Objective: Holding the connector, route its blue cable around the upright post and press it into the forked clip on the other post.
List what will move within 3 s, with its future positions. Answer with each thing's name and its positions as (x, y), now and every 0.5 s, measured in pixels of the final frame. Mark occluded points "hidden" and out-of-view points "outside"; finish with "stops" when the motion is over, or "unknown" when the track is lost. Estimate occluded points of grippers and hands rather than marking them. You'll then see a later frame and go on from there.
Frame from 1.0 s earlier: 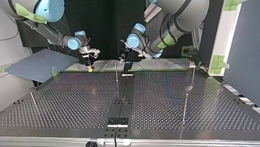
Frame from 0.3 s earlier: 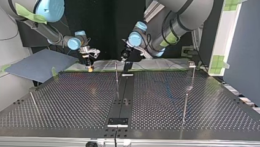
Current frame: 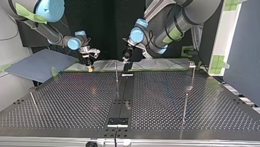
robot's left gripper: (124, 61) (130, 59) (133, 55) (137, 50) (141, 42) (144, 40) (144, 40)
robot's right gripper: (91, 69) (92, 69) (93, 69) (93, 69) (93, 69) (90, 69) (89, 74)

